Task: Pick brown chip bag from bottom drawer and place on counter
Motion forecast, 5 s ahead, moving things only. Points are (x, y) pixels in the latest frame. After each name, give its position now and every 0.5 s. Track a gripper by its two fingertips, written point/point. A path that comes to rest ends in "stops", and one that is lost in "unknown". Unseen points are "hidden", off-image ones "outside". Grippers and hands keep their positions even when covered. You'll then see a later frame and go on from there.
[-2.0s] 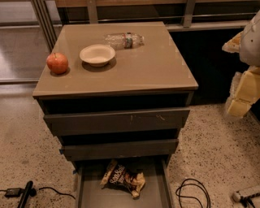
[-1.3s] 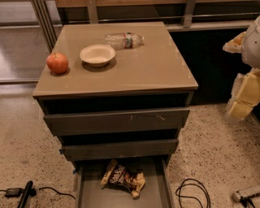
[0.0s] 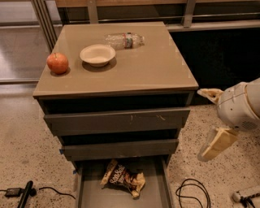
robot gripper: (198, 92)/(201, 158) (194, 96)/(198, 162) (181, 113)/(185, 176) (168, 129)/(173, 188) (162, 141)/(167, 197) (160, 142)/(164, 195) (159, 143)/(160, 194) (155, 147)/(155, 197) (153, 151)/(153, 199) (153, 154)/(151, 200) (151, 156)/(149, 200)

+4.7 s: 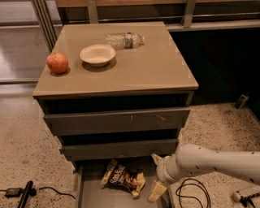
robot gripper: (152, 155)/(151, 200) (150, 157)/(148, 200) (148, 160)/(145, 199) (145, 162)/(141, 199) (143, 163)/(138, 198) (143, 165)/(137, 199) (142, 167)/(136, 200) (139, 168)/(133, 201) (133, 169)/(125, 200) (131, 172)/(125, 197) (128, 178)/(124, 188)

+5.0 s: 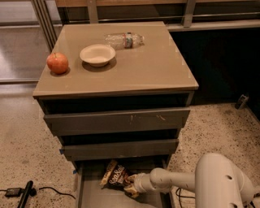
brown chip bag: (122, 179) (121, 181) (120, 182) (119, 182) (120, 180) (125, 175) (131, 171) (135, 166) (140, 156) stops
robot gripper: (128, 178)/(124, 188) (127, 181)/(125, 186) (126, 182)/(125, 185) (125, 182)/(124, 185) (126, 178)/(126, 181) (131, 173)/(131, 176) (139, 168)/(139, 171) (144, 162)/(144, 166) (150, 151)/(150, 155) (153, 150)/(153, 155) (155, 149)/(156, 155)

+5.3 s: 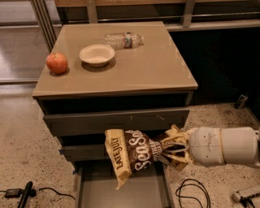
brown chip bag: (143, 153) (140, 114) (138, 97) (136, 92) (134, 83) (134, 71) (137, 56) (142, 53) (145, 51) (146, 50) (147, 53)
robot gripper: (161, 145)/(162, 152) (168, 100)/(168, 112) (168, 81)/(168, 95) (164, 76)/(163, 90) (159, 67)/(158, 80) (154, 56)/(154, 67) (153, 43)/(154, 54) (154, 42)/(155, 51) (157, 42)/(157, 51) (158, 43)/(158, 51) (158, 45)/(158, 54)

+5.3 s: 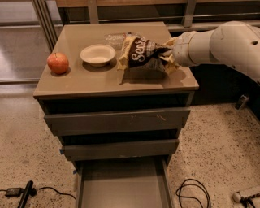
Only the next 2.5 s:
robot gripper: (158, 47)/(158, 55) (159, 50)/(159, 58) (158, 53)/(158, 61) (158, 54)/(157, 64) (159, 51)/(156, 68) (160, 50)/(156, 70)

